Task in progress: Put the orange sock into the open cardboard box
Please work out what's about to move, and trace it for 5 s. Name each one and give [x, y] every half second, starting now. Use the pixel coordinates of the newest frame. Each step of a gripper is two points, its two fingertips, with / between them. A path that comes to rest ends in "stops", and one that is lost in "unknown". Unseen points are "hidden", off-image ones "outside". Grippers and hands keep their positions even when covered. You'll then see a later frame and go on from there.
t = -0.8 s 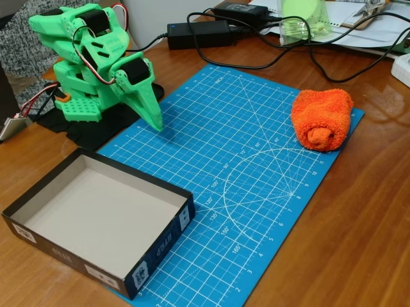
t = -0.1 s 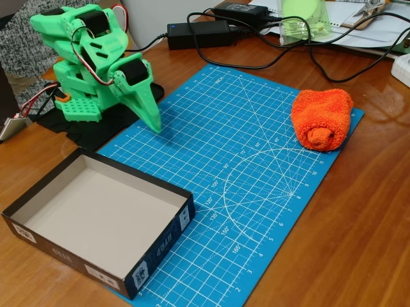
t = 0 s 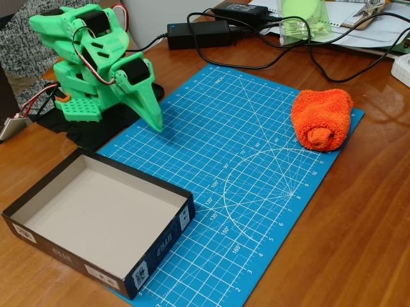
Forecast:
orange sock: [322, 119] [322, 119] [322, 119] [322, 120] [305, 123] [216, 136] [127, 148] [85, 169] [87, 187] [98, 183] [65, 204]
gripper: [161, 131]/[161, 131] [169, 122]/[169, 122] [272, 65]/[286, 58] [308, 109]/[346, 96] [313, 136]/[321, 133] [306, 68]/[308, 67] [131, 105]/[132, 104] [59, 172]/[58, 173] [81, 178]/[83, 180] [107, 161]/[108, 162] [65, 176]/[68, 171]

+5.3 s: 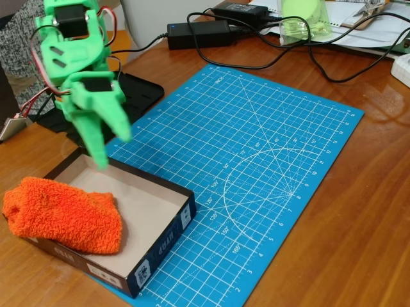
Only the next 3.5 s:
gripper: [96, 169]/[116, 159] [171, 109]/[204, 93] [166, 121]/[171, 119] [163, 122]/[163, 122] stops

